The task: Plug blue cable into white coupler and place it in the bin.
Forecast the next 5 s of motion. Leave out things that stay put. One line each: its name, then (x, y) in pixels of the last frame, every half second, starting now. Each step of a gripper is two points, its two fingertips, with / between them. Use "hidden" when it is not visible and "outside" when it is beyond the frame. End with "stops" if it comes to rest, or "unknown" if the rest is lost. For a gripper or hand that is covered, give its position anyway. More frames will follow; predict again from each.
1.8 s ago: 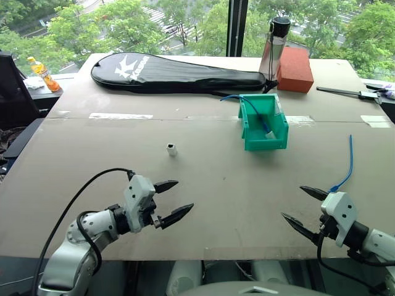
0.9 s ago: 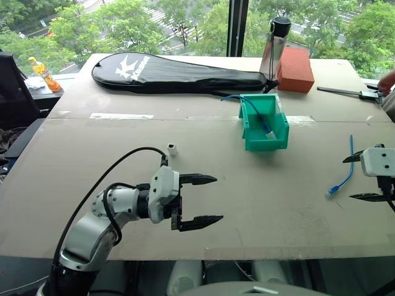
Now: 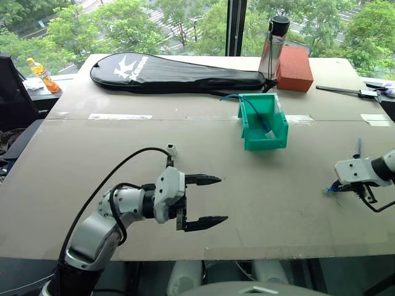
blue ethernet cable: (351, 172) (318, 169) (286, 168) (279, 168) (279, 168) (286, 160) (296, 149) (310, 130) (308, 126) (307, 123) (293, 123)
left gripper: (222, 180)/(228, 217) (206, 184)/(215, 217) (196, 179)/(206, 210) (210, 162)/(220, 189) (239, 157)/(246, 181) (252, 153)/(257, 170) (261, 149)/(264, 157) (265, 140)/(267, 146) (263, 137)/(265, 144) (235, 130)/(243, 144) (180, 131)/(194, 145)
right gripper: (331, 186)/(334, 191) (290, 178)/(292, 182) (258, 170)/(260, 175) (255, 150)/(258, 175) (296, 170)/(281, 195) (293, 172)/(274, 188) (277, 167)/(258, 174) (270, 143)/(261, 145) (268, 135)/(265, 137) (264, 135)/(261, 137) (254, 136)/(251, 138)

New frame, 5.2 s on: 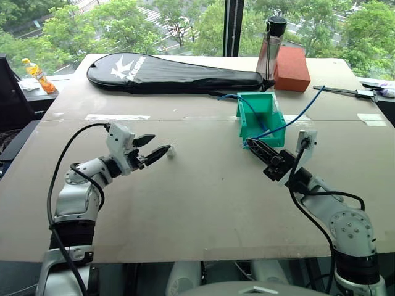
blue ethernet cable: (286, 123) (287, 124) (290, 124) (292, 126) (297, 115) (308, 88) (275, 109) (250, 120) (244, 126) (243, 130) (242, 115)
white coupler: (170, 150) (170, 150) (169, 150) (169, 149) (190, 151) (242, 154) (256, 172) (255, 173) (254, 173) (254, 174) (257, 160)
left gripper: (156, 136)/(171, 146) (164, 139)/(173, 154) (168, 142)/(175, 153) (170, 145)/(174, 153) (192, 148)/(195, 155) (244, 152)/(248, 160) (257, 170)/(259, 177) (257, 170)/(260, 178) (256, 171)/(259, 179) (256, 171)/(259, 179) (259, 158)/(262, 165)
right gripper: (249, 138)/(246, 139) (249, 140)/(246, 142) (251, 141)/(248, 143) (252, 142)/(249, 144) (257, 142)/(254, 145) (268, 140)/(264, 144) (264, 154)/(261, 159) (254, 161)/(253, 166) (253, 165)/(254, 171) (254, 166)/(255, 172) (269, 165)/(265, 173)

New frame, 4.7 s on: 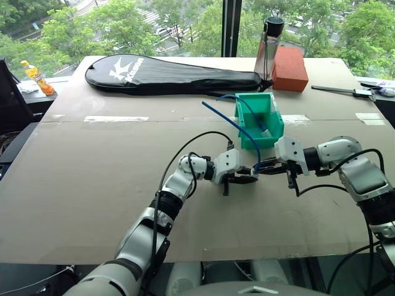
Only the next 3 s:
blue ethernet cable: (241, 132) (242, 104) (244, 76) (249, 58) (250, 78) (250, 98) (251, 106)
white coupler: (254, 174) (259, 151) (264, 128) (268, 111) (268, 120) (268, 129) (268, 133)
left gripper: (256, 171)/(258, 179) (261, 149)/(264, 156) (266, 127)/(270, 132) (270, 111)/(275, 114) (236, 126)/(245, 135) (201, 140)/(216, 155) (175, 157)/(192, 175)
right gripper: (253, 166)/(255, 172) (279, 164)/(272, 174) (306, 162)/(290, 176) (332, 165)/(307, 181) (332, 163)/(309, 180) (332, 161)/(311, 179) (334, 163)/(317, 183)

